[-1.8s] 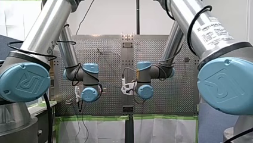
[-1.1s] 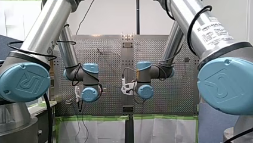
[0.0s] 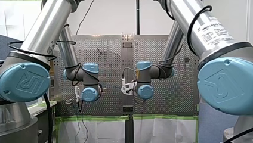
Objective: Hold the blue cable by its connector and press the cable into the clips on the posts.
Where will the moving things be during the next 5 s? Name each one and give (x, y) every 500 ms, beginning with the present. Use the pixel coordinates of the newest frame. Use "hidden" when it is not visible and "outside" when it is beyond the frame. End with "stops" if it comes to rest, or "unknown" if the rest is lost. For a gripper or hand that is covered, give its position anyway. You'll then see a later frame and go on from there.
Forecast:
blue cable: (84, 112) (84, 112) (84, 112) (84, 112) (84, 113) (84, 111) (84, 110) (86, 106) (87, 101) (84, 99) (81, 98)
robot's left gripper: (99, 87) (99, 87) (99, 87) (99, 87) (100, 90) (97, 92) (97, 84) (100, 72) (100, 56) (96, 53) (93, 55)
robot's right gripper: (135, 85) (135, 85) (135, 85) (135, 85) (136, 95) (137, 100) (138, 92) (133, 72) (129, 61) (124, 60) (121, 55)

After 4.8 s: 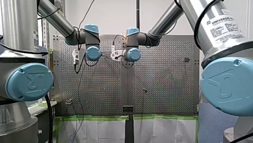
blue cable: (81, 99) (81, 98) (81, 97) (81, 96) (82, 96) (83, 96) (83, 96) (83, 96) (84, 96) stops
robot's left gripper: (94, 55) (91, 52) (92, 53) (91, 51) (92, 51) (93, 51) (92, 51) (94, 53) (92, 52) (92, 53) (91, 54)
robot's right gripper: (122, 57) (120, 55) (118, 54) (118, 52) (117, 52) (119, 52) (117, 51) (118, 51) (118, 54) (121, 56) (121, 57)

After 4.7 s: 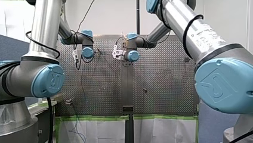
blue cable: (85, 96) (87, 96) (87, 96) (88, 96) (89, 96) stops
robot's left gripper: (91, 53) (92, 55) (92, 56) (94, 51) (94, 51) (95, 50) (96, 49) (97, 50) (103, 47) (105, 44) (106, 48)

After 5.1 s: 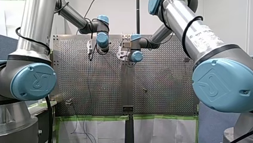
blue cable: (90, 95) (90, 95) (90, 95) (91, 94) (92, 93) (91, 92) (90, 90) (89, 88) (89, 86) stops
robot's left gripper: (106, 48) (106, 50) (107, 49) (107, 47) (109, 47) (112, 51) (115, 58) (119, 66) (127, 72) (128, 78) (130, 81)
robot's right gripper: (125, 57) (125, 58) (125, 58) (125, 58) (126, 58) (128, 61) (135, 63) (140, 69) (144, 75) (148, 81) (153, 88)

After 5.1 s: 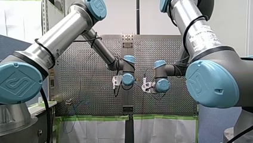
robot's left gripper: (131, 81) (133, 86) (134, 88) (135, 90) (135, 93) (139, 94) (141, 92) (141, 92) (140, 91) (140, 88) (139, 92)
robot's right gripper: (154, 90) (157, 91) (159, 95) (159, 93) (163, 96) (163, 92) (164, 90) stops

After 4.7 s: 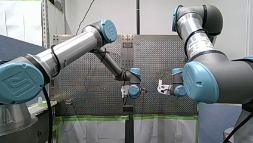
robot's left gripper: (139, 89) (139, 90) (139, 87) (138, 88) (136, 90) (142, 92) (144, 92) stops

